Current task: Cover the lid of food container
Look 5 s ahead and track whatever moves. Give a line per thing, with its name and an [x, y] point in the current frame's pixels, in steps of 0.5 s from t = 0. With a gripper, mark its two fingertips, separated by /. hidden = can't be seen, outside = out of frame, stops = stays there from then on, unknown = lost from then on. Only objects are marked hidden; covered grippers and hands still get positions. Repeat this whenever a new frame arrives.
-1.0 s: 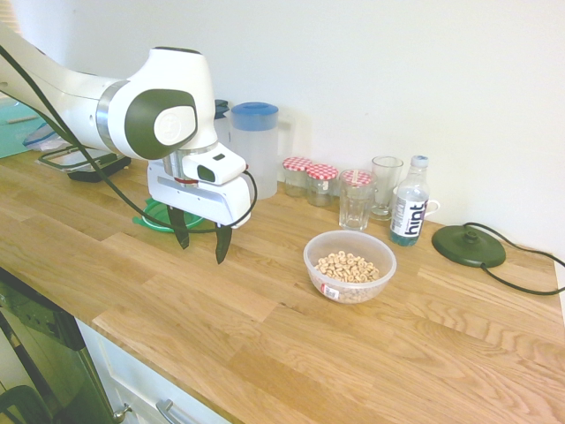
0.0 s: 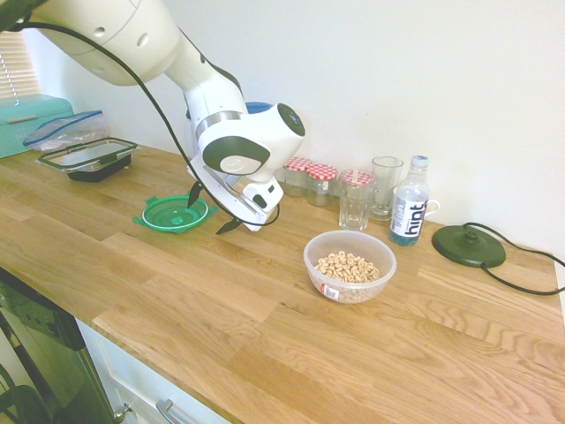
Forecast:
green lid with white handle: [175, 215] [174, 215] [174, 215] [172, 215] [170, 215] [172, 212] [176, 207] [180, 202] [218, 182] [266, 160] [325, 158]
gripper: [220, 231]/[195, 208] [209, 226]/[187, 201] [199, 222]/[180, 196] [194, 224]/[175, 197] [192, 226]/[176, 202] [190, 225]/[178, 208] [186, 219]/[185, 217] [202, 217]/[201, 215] [232, 146]/[230, 145] [286, 134]/[284, 135] [342, 117]/[340, 118]

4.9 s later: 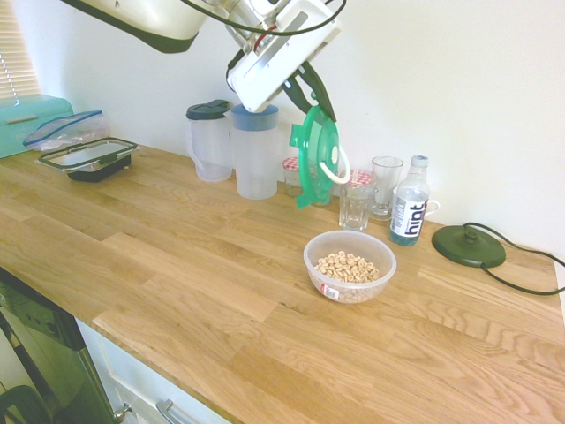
green lid with white handle: [319, 155] [367, 174] [369, 201] [362, 219] [359, 228] [356, 237] [347, 239] [332, 236] [319, 235] [315, 242] [315, 247]
clear plastic bowl of cereal: [350, 267] [350, 267] [350, 267] [349, 267] [347, 267] [346, 267] [338, 266] [325, 263] [314, 261] stops
gripper: [333, 118]/[331, 119] [364, 131]/[363, 133] [359, 164]/[359, 166] [348, 182]/[347, 184] [349, 194]/[348, 196] [347, 196]/[346, 198] [339, 197]/[338, 199] [330, 199]/[330, 201] [316, 197]/[313, 206] [293, 193]/[281, 210] [247, 152]/[219, 166]

